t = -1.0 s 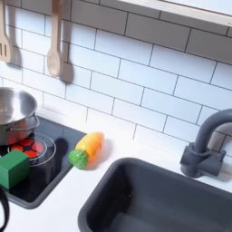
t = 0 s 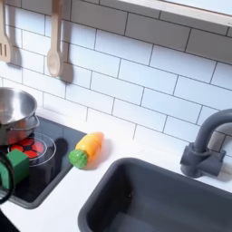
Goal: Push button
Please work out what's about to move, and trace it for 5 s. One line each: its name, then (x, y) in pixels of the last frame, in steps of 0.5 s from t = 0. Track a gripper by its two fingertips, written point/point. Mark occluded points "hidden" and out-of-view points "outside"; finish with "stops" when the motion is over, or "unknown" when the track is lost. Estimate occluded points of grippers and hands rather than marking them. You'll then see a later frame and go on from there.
black robot gripper: outside outside outside outside outside outside (1, 117)/(5, 116) (9, 82)/(14, 82) (10, 51)/(15, 51) (6, 25)/(11, 24) (2, 8)/(6, 7)

